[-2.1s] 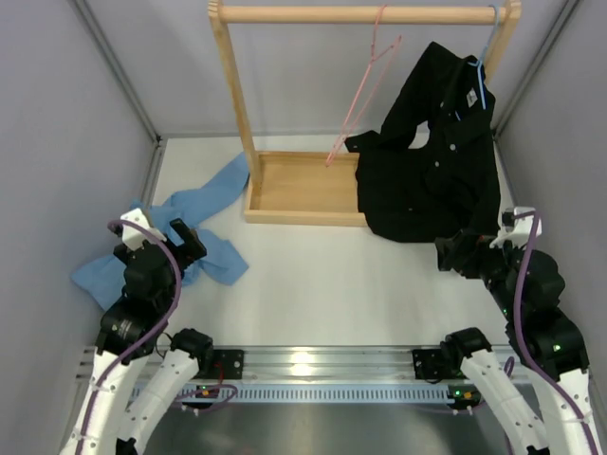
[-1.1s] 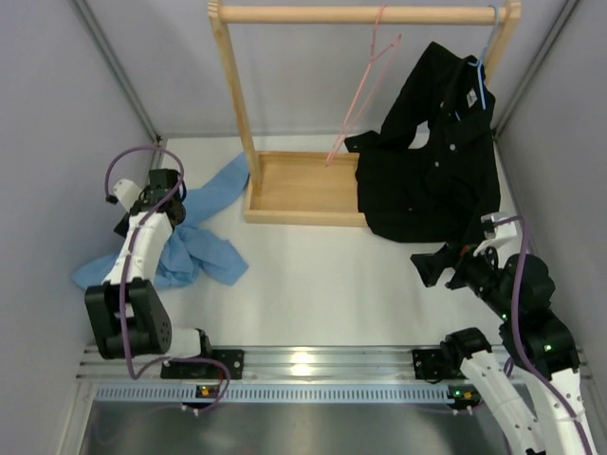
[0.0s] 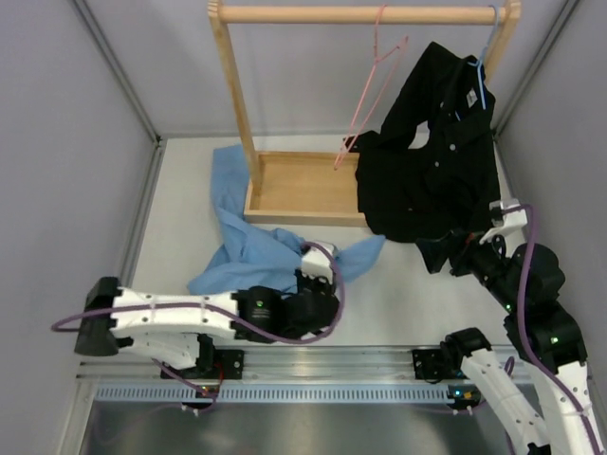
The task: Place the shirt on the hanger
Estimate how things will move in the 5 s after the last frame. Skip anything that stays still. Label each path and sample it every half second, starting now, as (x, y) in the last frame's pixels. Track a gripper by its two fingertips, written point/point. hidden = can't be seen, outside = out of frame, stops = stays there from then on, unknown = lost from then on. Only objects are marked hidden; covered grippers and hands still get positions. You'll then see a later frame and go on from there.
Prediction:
light blue shirt: (263, 242) (268, 255) (272, 260) (274, 263) (283, 267) (297, 273) (299, 280) (299, 280) (284, 269) (270, 269) (270, 273)
robot's left gripper: (335, 281)/(335, 281) (345, 314)/(376, 338) (287, 287)/(320, 297) (273, 287)/(307, 292) (292, 265)/(328, 277) (310, 228)/(342, 244) (313, 245)/(341, 259) (331, 265)/(333, 265) (287, 206)/(287, 206) (294, 251)/(294, 252) (303, 249)/(304, 249)
robot's right gripper: (418, 240)/(450, 234) (382, 269)/(406, 266) (359, 267)/(381, 261) (353, 290)/(353, 290) (370, 290)/(370, 290) (395, 270)/(395, 270) (388, 263)/(388, 263) (387, 262)/(387, 262) (373, 242)/(373, 242) (358, 268)/(377, 253) (328, 284)/(340, 262)

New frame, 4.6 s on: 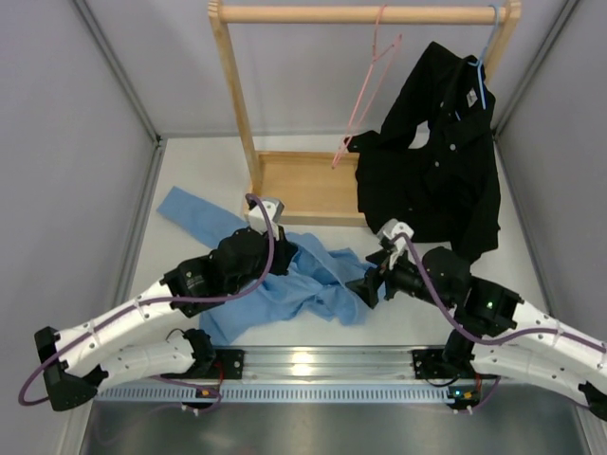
light blue shirt: (267, 273) (270, 273) (278, 266) (280, 267) (280, 267) (281, 266) (282, 265) (283, 266) (283, 270) (283, 273) (284, 275)
robot's left gripper: (296, 247)/(297, 247) (305, 249)/(305, 250) (291, 221)/(322, 236) (309, 237)/(335, 251) (290, 227)/(311, 237) (313, 237)/(313, 238) (307, 230)/(311, 233) (307, 225)/(321, 237) (310, 239)/(310, 239) (301, 258)/(301, 258) (303, 270)/(303, 270)
robot's right gripper: (347, 283)/(364, 260) (327, 269)/(336, 255) (341, 219)/(341, 219) (345, 223)/(345, 223) (344, 230)/(344, 230) (347, 225)/(347, 225) (351, 216)/(351, 216) (348, 221)/(348, 221) (341, 233)/(366, 213) (353, 158)/(392, 153) (346, 109)/(373, 109)

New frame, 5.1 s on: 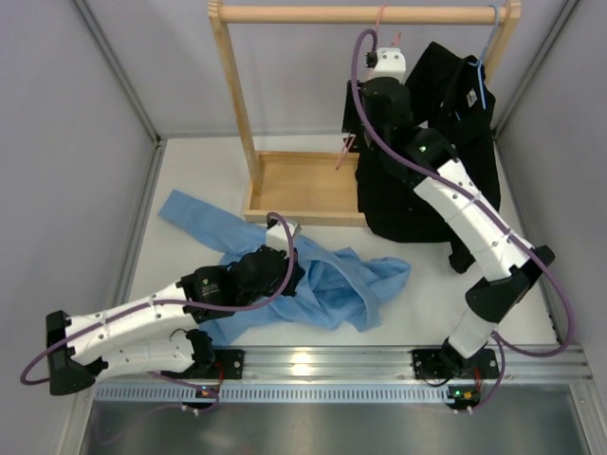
pink wire hanger: (371, 93) (378, 92) (380, 96) (382, 90) (389, 137) (397, 207) (400, 263) (396, 261) (392, 263) (379, 279) (369, 265)
robot's left gripper: (304, 271)/(304, 271) (306, 276)/(306, 276) (306, 277)/(306, 277) (306, 276)/(306, 276) (306, 257)/(306, 257) (304, 219)/(304, 219) (316, 220)/(316, 220) (319, 222)/(319, 222) (323, 220)/(323, 220) (369, 250)/(369, 250) (334, 224)/(334, 224)
robot's right gripper: (351, 110)/(371, 110) (378, 116)/(379, 116) (380, 115)/(380, 115) (383, 104)/(383, 104) (392, 137)/(392, 137) (412, 267)/(412, 267) (406, 292)/(406, 292) (408, 281)/(408, 281) (399, 295)/(399, 295) (372, 298)/(372, 298) (369, 260)/(369, 260)

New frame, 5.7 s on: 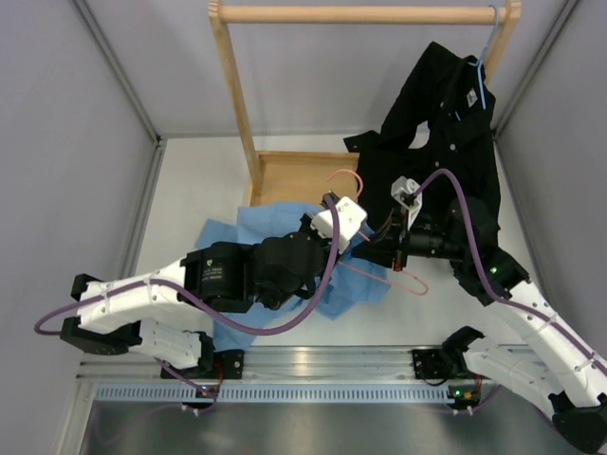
light blue shirt: (287, 267) (284, 265) (285, 263) (285, 260) (288, 254) (288, 257) (286, 269) (286, 273) (285, 277) (284, 273) (282, 268)
pink wire hanger: (355, 246) (349, 252) (342, 238) (345, 232) (351, 231) (353, 238) (352, 253) (348, 255) (343, 258) (327, 243) (306, 222)
robot's left gripper: (343, 234)/(343, 234) (318, 216)/(318, 216) (326, 227)/(326, 227) (346, 226)/(346, 226) (329, 207)/(364, 237) (289, 138)/(319, 172) (333, 190)/(328, 227) (345, 233)/(342, 256) (340, 249)/(339, 253) (336, 247)/(336, 249) (301, 217)/(303, 219)
robot's right gripper: (352, 252)/(352, 252) (353, 271)/(353, 271) (344, 245)/(344, 245) (346, 237)/(346, 237) (351, 236)/(351, 236) (357, 246)/(357, 246) (358, 265)/(358, 265) (354, 272)/(354, 272) (353, 268)/(353, 268) (355, 273)/(357, 257) (377, 263)/(392, 249)

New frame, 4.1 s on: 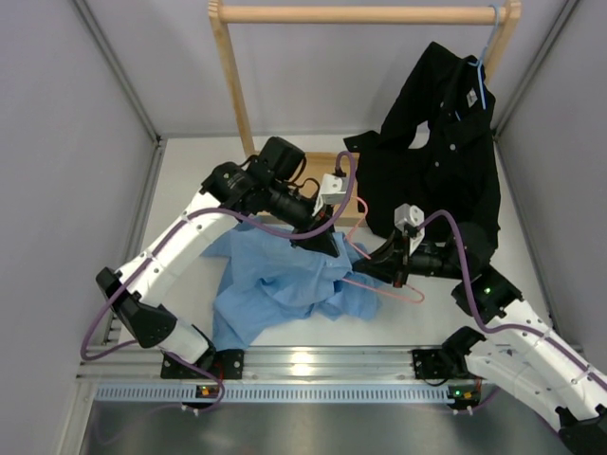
light blue shirt: (285, 277) (283, 272) (281, 267) (281, 266) (282, 267) (283, 269) (288, 264) (293, 259) (297, 260) (310, 270) (334, 300)
pink wire hanger: (344, 260) (323, 239) (305, 220) (305, 219) (303, 223) (294, 242) (294, 238) (303, 224) (316, 221) (333, 244) (346, 278)
robot's left gripper: (339, 250)/(339, 252) (334, 243)/(334, 245) (300, 216)/(301, 218) (302, 213)/(303, 214) (301, 214)/(302, 216) (283, 244)/(284, 246) (279, 241)/(280, 243) (290, 220)/(292, 222) (312, 209)/(314, 210) (335, 246)/(336, 248) (346, 281)/(346, 283)
robot's right gripper: (353, 267)/(353, 267) (357, 272)/(361, 252) (371, 267)/(386, 255) (347, 258)/(359, 247) (357, 250)/(357, 250) (374, 219)/(374, 219) (377, 208)/(377, 208) (360, 221)/(360, 221) (340, 239)/(354, 230) (385, 255)/(402, 231) (348, 265)/(350, 238)

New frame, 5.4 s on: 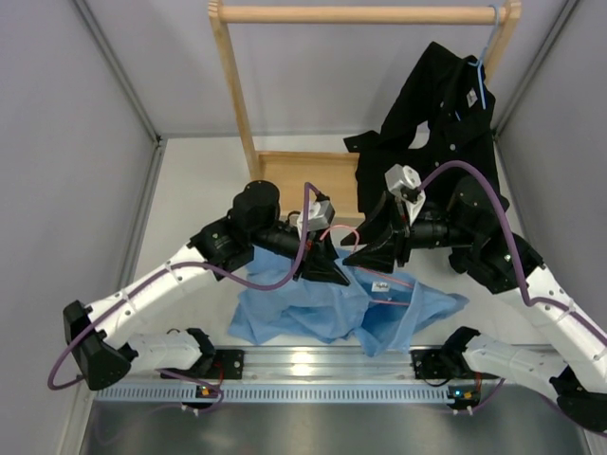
light blue shirt: (336, 301) (343, 293) (361, 271) (360, 262) (359, 260) (360, 274) (359, 283) stops
pink wire hanger: (349, 281) (358, 260) (387, 226) (381, 216) (376, 212) (376, 232) (374, 248) (371, 249) (366, 247) (368, 244) (368, 242)
robot's left gripper: (350, 280)/(350, 282) (306, 206)/(325, 243) (263, 231)/(292, 246) (259, 223)/(259, 223) (244, 226)/(276, 222) (326, 177)/(347, 213) (364, 235)/(357, 271) (368, 244)/(364, 269) (361, 241)/(358, 261) (360, 231)/(360, 257) (361, 231)/(363, 246)
robot's right gripper: (343, 260)/(342, 247) (355, 233)/(355, 233) (397, 196)/(397, 196) (406, 190)/(406, 190) (403, 186)/(403, 186) (402, 207)/(402, 207) (394, 233)/(394, 233) (392, 234)/(392, 234) (391, 225)/(391, 225) (389, 222)/(389, 222) (386, 220)/(386, 220)

